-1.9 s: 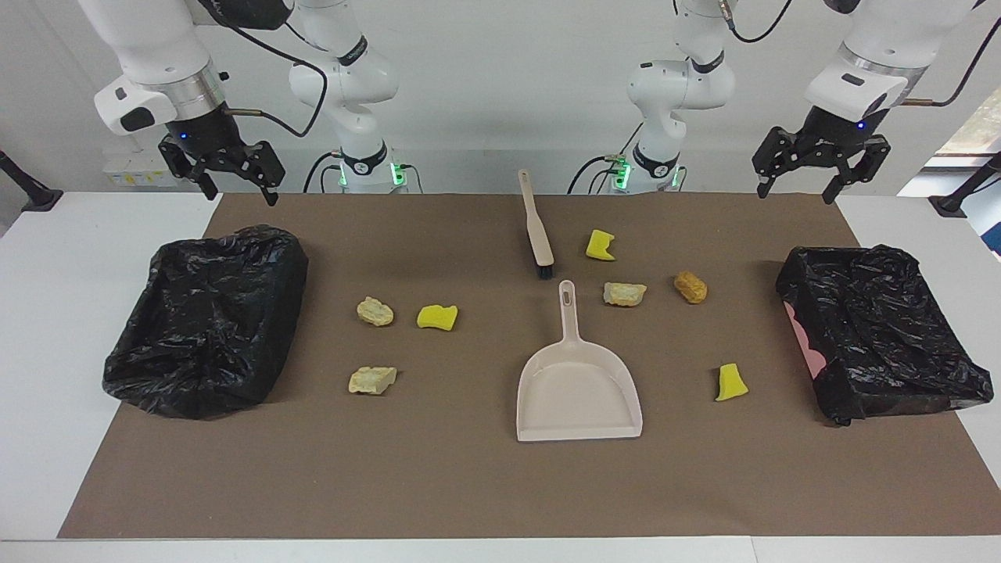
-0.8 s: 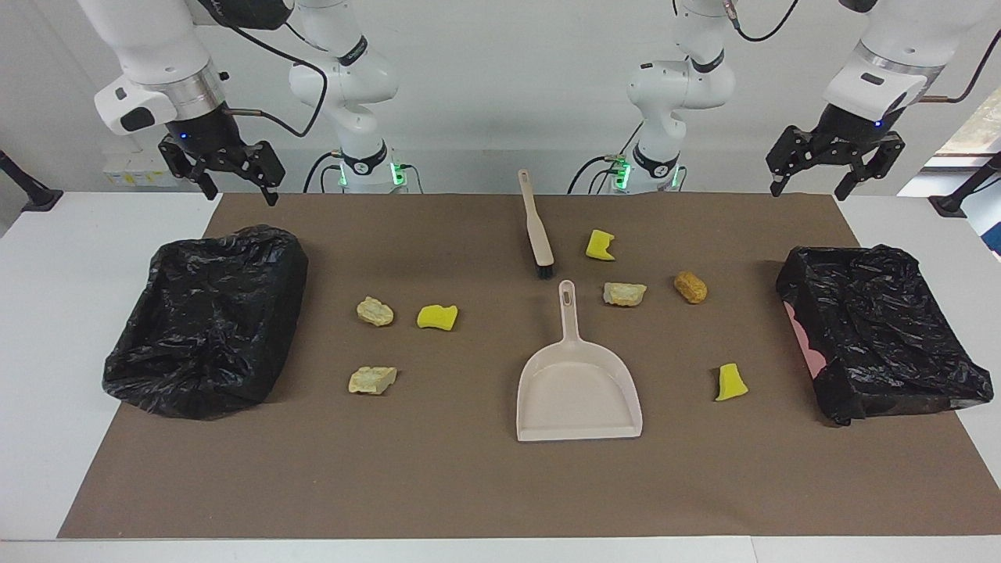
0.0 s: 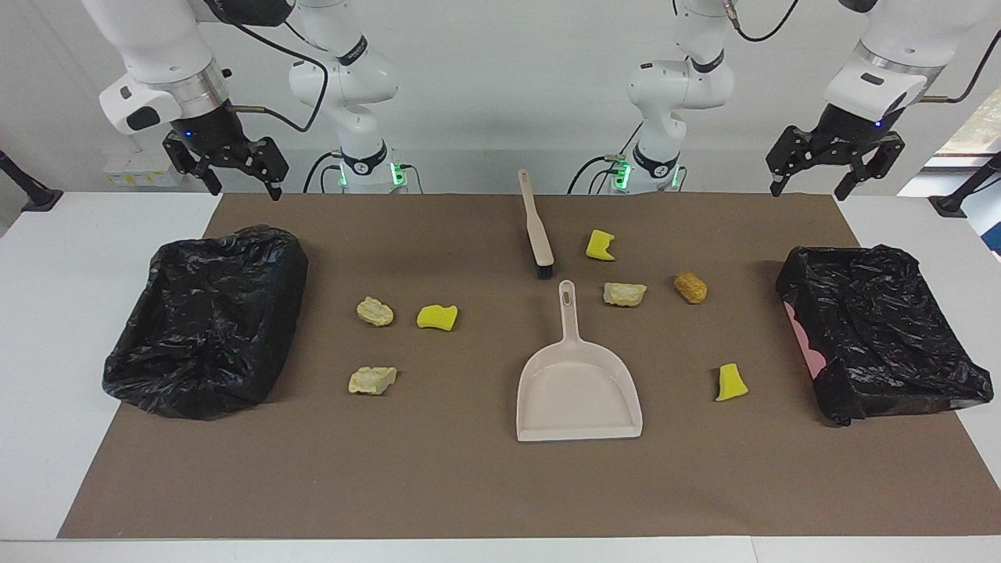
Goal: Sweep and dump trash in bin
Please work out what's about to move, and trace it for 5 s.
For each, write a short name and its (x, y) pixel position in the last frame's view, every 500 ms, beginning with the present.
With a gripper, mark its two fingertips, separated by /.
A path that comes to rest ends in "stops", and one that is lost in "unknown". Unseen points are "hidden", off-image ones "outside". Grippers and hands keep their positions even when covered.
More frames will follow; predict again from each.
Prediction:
beige dustpan: (577, 383) (577, 383) (577, 383) (577, 383) (577, 383) (577, 383) (575, 385) (569, 391) (542, 400) (511, 400) (511, 367)
beige hand brush: (536, 230) (536, 230) (536, 230) (536, 230) (536, 230) hidden hidden hidden hidden (540, 235) (584, 258)
robot's left gripper: (779, 192)/(839, 195) (779, 192)/(839, 195) (775, 192)/(835, 195) (714, 187)/(767, 195) (607, 191)/(652, 197) (565, 191)/(606, 193) (534, 190)/(572, 190) (516, 197)/(549, 197) (514, 197)/(540, 197) (522, 199)/(532, 199) (560, 223)/(571, 222)
robot's right gripper: (220, 192)/(276, 196) (261, 218)/(317, 218) (343, 277)/(396, 270) (420, 309)/(469, 303) (501, 312)/(548, 309) (535, 323)/(580, 320) (546, 325)/(578, 323) (554, 329)/(569, 328) (529, 337)/(545, 335) (465, 337)/(481, 331) (450, 326)/(462, 316)

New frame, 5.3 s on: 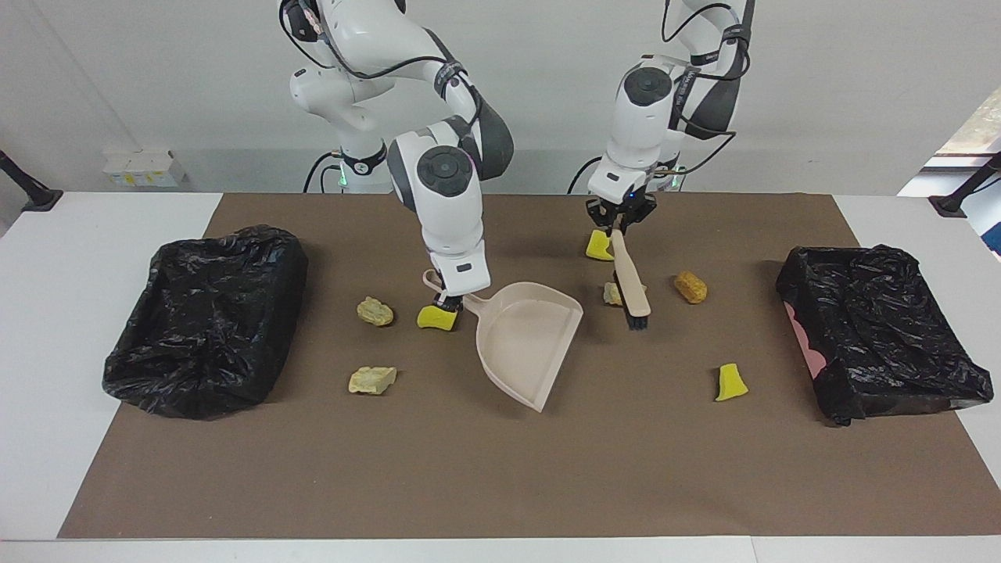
beige dustpan: (521, 336) (516, 297) (507, 277) (511, 275) (511, 278) (511, 281) (512, 282) (518, 286) stops
beige hand brush: (629, 277) (717, 328) (758, 362) (706, 349) (641, 319) (619, 291) (681, 270) (712, 262) (668, 267) (624, 272) (573, 275)
yellow sponge wedge: (730, 383) (730, 383) (727, 381) (681, 360) (616, 328) (576, 306) (576, 306) (577, 306) (577, 306) (572, 307) (537, 310)
pale bread-like chunk: (624, 294) (624, 294) (624, 294) (624, 294) (609, 285) (593, 275) (593, 275) (593, 275) (593, 275) (587, 274) (551, 268)
orange-brown nugget: (690, 286) (690, 286) (690, 286) (690, 286) (690, 286) (690, 286) (690, 286) (683, 287) (648, 291) (610, 295) (554, 302)
robot's left gripper: (609, 235)/(620, 234) (706, 277)/(718, 277) (754, 315)/(767, 316) (704, 305)/(716, 308) (635, 261)/(645, 266) (616, 251)/(627, 253) (665, 224)/(676, 222) (692, 222)/(702, 218) (671, 226)/(681, 223) (604, 234)/(614, 232) (558, 232)/(568, 233)
robot's right gripper: (458, 308)/(465, 296) (459, 284)/(460, 272) (449, 270)/(449, 257) (458, 267)/(458, 255) (458, 269)/(459, 257) (459, 273)/(459, 261) (459, 274)/(460, 263) (462, 281)/(462, 270) stops

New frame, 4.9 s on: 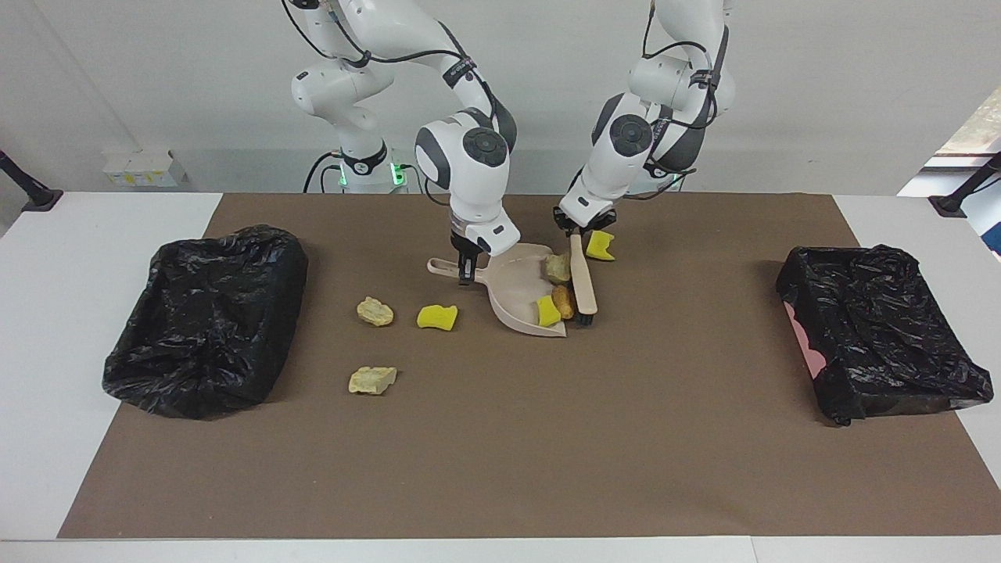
beige dustpan: (519, 288) (519, 288) (519, 288) (519, 288) (519, 288) (519, 288) (516, 291) (512, 296) (511, 303) (498, 303) (478, 303)
beige hand brush: (582, 277) (579, 258) (611, 232) (628, 219) (613, 236) (588, 267) (567, 272) (562, 271) (565, 272) (570, 274) (574, 274)
yellow and green sponge piece: (599, 246) (599, 246) (599, 246) (599, 246) (591, 252) (561, 277) (542, 277) stops
yellow sponge wedge: (547, 311) (524, 308) (524, 308) (524, 308) (524, 308) (523, 309) (516, 309) (509, 313) (508, 322) (495, 323) (473, 324)
pale bread-like chunk: (558, 269) (549, 268) (555, 269) (555, 269) (551, 270) (530, 274) (512, 275) (505, 281) (504, 289) (490, 289) (467, 289)
orange-brown nugget: (563, 302) (543, 302) (543, 302) (543, 302) (543, 302) (542, 302) (537, 305) (533, 311) (532, 319) (519, 319) (499, 319)
robot's left gripper: (567, 235)/(578, 235) (553, 225)/(564, 226) (599, 189)/(610, 187) (596, 182)/(605, 177) (580, 206)/(588, 201) (553, 241)/(562, 237) (538, 235)/(548, 233) (535, 228)/(545, 227) (542, 230)/(553, 229) (550, 230)/(561, 229) (557, 232)/(568, 232)
robot's right gripper: (464, 284)/(465, 273) (464, 285)/(465, 273) (464, 285)/(465, 273) (464, 285)/(465, 273) (464, 285)/(465, 273) (464, 285)/(465, 273) (459, 288)/(460, 276) (459, 294)/(460, 283) (453, 304)/(455, 292) (447, 305)/(449, 293) (413, 311)/(415, 298)

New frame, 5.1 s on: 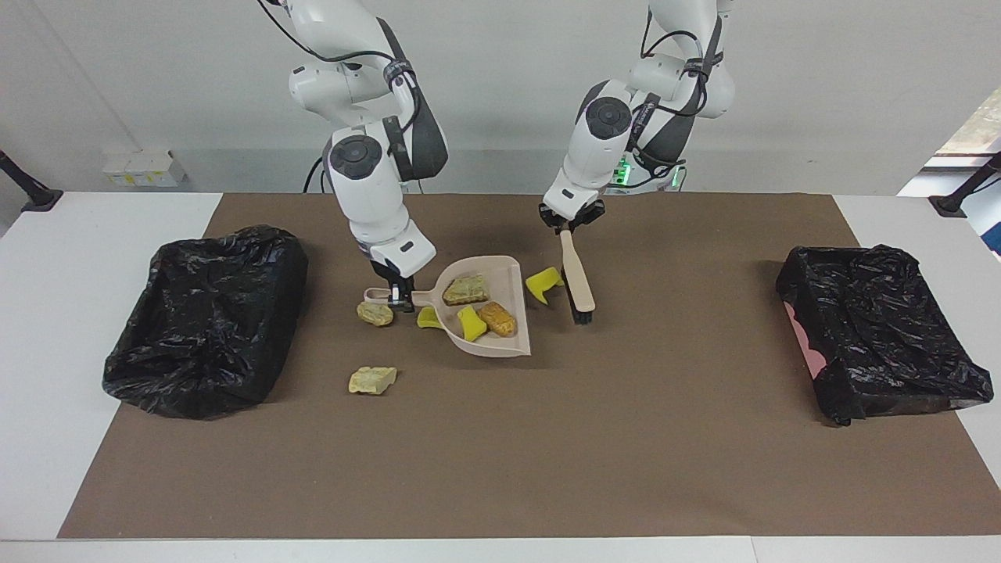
beige dustpan: (475, 303) (467, 301) (478, 296) (495, 293) (497, 292) (484, 291) (490, 297) (474, 299) (417, 299) (325, 299) (217, 281)
beige hand brush: (574, 274) (571, 262) (578, 260) (597, 272) (595, 272) (591, 275) (583, 271) (575, 261) (537, 230) (530, 222) (529, 221)
yellow and green sponge piece: (543, 283) (551, 291) (553, 291) (554, 290) (544, 287) (515, 282) (522, 288) (512, 287) (458, 285) (366, 285) (261, 269)
yellow sponge wedge: (471, 324) (461, 321) (472, 316) (489, 310) (491, 308) (476, 307) (482, 310) (467, 317) (409, 319) (314, 320) (205, 299)
pale bread-like chunk: (465, 289) (455, 287) (465, 282) (482, 279) (487, 276) (476, 274) (483, 278) (469, 281) (415, 282) (327, 281) (223, 262)
orange-brown nugget: (497, 319) (487, 316) (497, 310) (514, 308) (515, 306) (500, 306) (505, 311) (493, 315) (437, 316) (342, 317) (235, 298)
robot's left gripper: (557, 232)/(568, 232) (543, 211)/(553, 210) (565, 225)/(576, 224) (581, 231)/(592, 230) (580, 231)/(590, 231) (578, 235)/(588, 235) (571, 232)/(581, 232) (562, 227)/(572, 226) (523, 193)/(533, 193) (518, 189)/(527, 188) (509, 192)/(527, 191)
robot's right gripper: (410, 311)/(411, 298) (403, 309)/(404, 297) (410, 306)/(410, 294) (436, 296)/(436, 284) (438, 287)/(440, 275) (424, 284)/(426, 272) (431, 285)/(433, 273) (413, 300)/(415, 287) (348, 299)/(352, 285) (252, 296)/(258, 282) (137, 270)/(144, 256)

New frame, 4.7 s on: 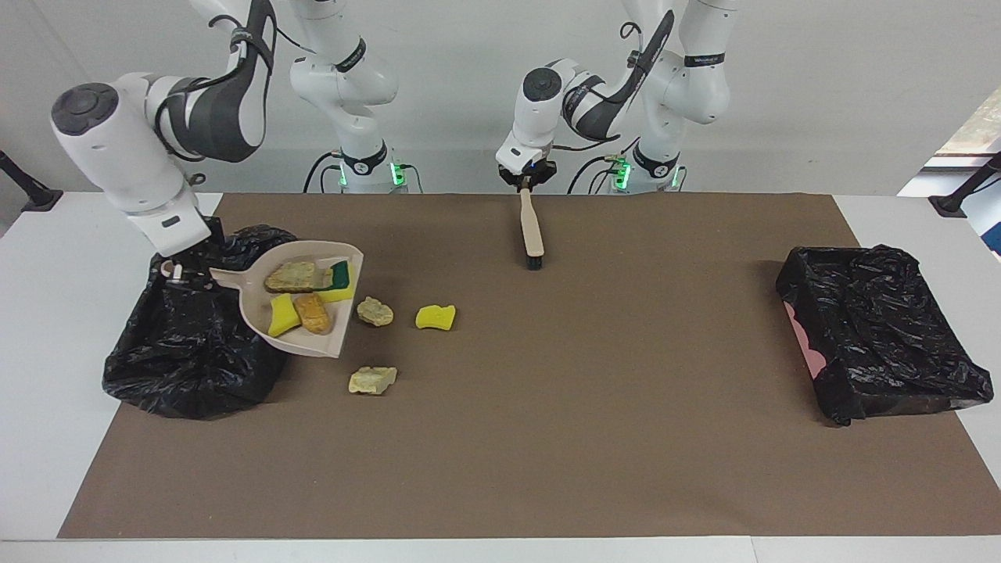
beige dustpan: (292, 296) (185, 275) (129, 266) (121, 254) (118, 246) (192, 265) (291, 297) (375, 325) (440, 345) (492, 358) (536, 372)
yellow and green sponge piece: (335, 281) (231, 264) (190, 266) (214, 271) (216, 271) hidden (216, 271) stops
yellow sponge wedge: (283, 316) (172, 292) (124, 286) (156, 298) (166, 306) stops
pale bread-like chunk: (296, 277) (193, 256) (156, 250) (202, 251) (202, 255) hidden (199, 258) stops
orange-brown nugget: (311, 313) (204, 292) (161, 288) (188, 301) (197, 305) stops
robot's left gripper: (516, 190)/(526, 190) (503, 196)/(531, 196) (561, 219)/(605, 226) (649, 209)/(704, 216) (748, 182)/(807, 189) (762, 178)/(822, 185) (762, 173)/(822, 180) stops
robot's right gripper: (217, 290)/(223, 276) (96, 260)/(104, 247) (34, 240)/(44, 226) (46, 225)/(57, 211) (9, 193)/(21, 180) (106, 232)/(117, 219) (217, 260)/(228, 249) (324, 280)/(337, 271) (406, 286)/(421, 281) (477, 292)/(492, 291) (525, 313)/(541, 313)

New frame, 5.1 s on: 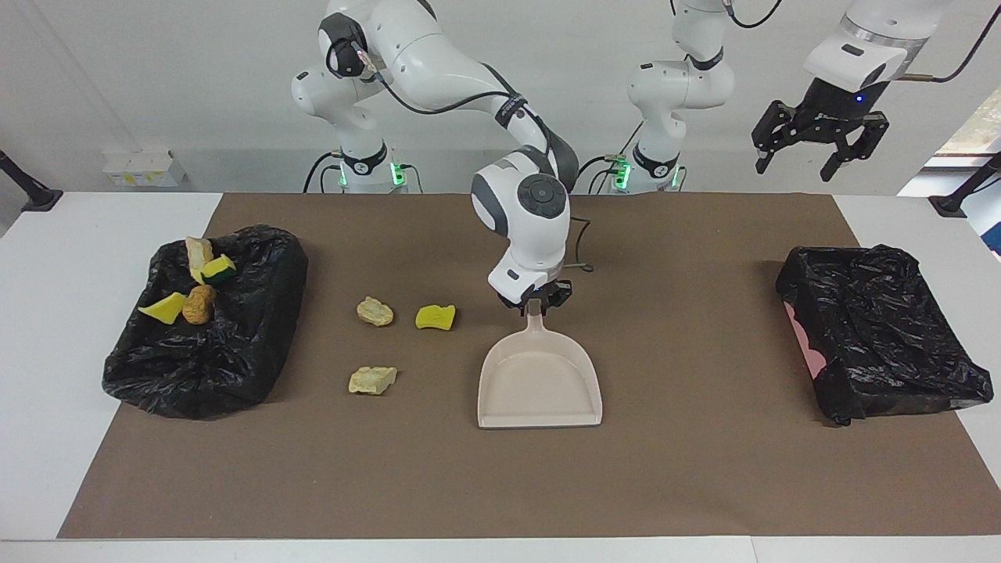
beige hand brush: hidden hidden (529, 221) (529, 221) (529, 221) (529, 221) (521, 219) (512, 216) (485, 219) (441, 243) (381, 275)
robot's left gripper: (764, 170)/(824, 176) (764, 170)/(824, 176) (764, 170)/(824, 176) (764, 170)/(824, 176) (764, 170)/(824, 176) (764, 170)/(824, 176) (764, 170)/(824, 176) (761, 167)/(821, 174) (715, 221)/(774, 229) (605, 275)/(657, 284) (536, 302)/(582, 309)
robot's right gripper: (523, 314)/(542, 313) (504, 297)/(547, 297) (505, 243)/(547, 241) (508, 211)/(546, 208) (503, 193)/(538, 191) (508, 190)/(534, 189) (512, 187)/(522, 187) (504, 180)/(514, 180) (490, 178)/(500, 178) (441, 200)/(452, 201) (382, 229)/(393, 230)

